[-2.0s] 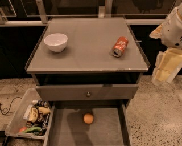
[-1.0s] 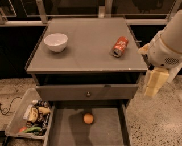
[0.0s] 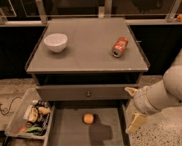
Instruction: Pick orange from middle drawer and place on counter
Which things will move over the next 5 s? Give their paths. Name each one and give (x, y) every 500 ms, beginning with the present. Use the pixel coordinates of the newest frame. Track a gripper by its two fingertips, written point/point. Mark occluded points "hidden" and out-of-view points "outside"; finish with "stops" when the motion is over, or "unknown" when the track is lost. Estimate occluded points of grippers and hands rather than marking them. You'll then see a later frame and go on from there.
robot gripper: (125, 89)/(127, 132) (125, 86)/(126, 128) (121, 89)/(120, 129) (116, 96)/(111, 131) (110, 102)/(104, 135) (102, 108)/(96, 140) (101, 108)/(95, 140) (97, 108)/(92, 138) (95, 106)/(91, 135) (94, 106)/(89, 135) (94, 106)/(88, 133)

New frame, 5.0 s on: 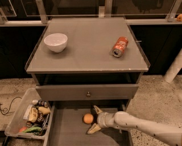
orange: (88, 119) (88, 119) (89, 118) (89, 117) (89, 118) (91, 119) (94, 117) (97, 112) (100, 100) (102, 89) (103, 85)
robot gripper: (94, 106)/(88, 133) (93, 106)/(86, 131) (91, 109)/(86, 126) (90, 112)/(86, 123) (91, 112)/(87, 124) (92, 112)/(89, 125) (95, 110)/(92, 124) (98, 104)/(95, 120) (100, 91)/(97, 109) (102, 80)/(99, 99) (103, 76)/(100, 94)

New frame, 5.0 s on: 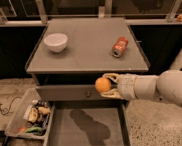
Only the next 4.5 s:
orange: (103, 85) (98, 73) (91, 58) (91, 46) (92, 39) (94, 43) (94, 47) (94, 48) (94, 48) (94, 49)
robot gripper: (103, 76)/(100, 94) (97, 64)/(96, 82) (90, 48)/(91, 66) (90, 37)/(90, 54) (93, 31)/(91, 47) (95, 35)/(92, 50) (95, 40)/(92, 54) (95, 40)/(92, 54) (95, 41)/(92, 55) (94, 42)/(92, 56)

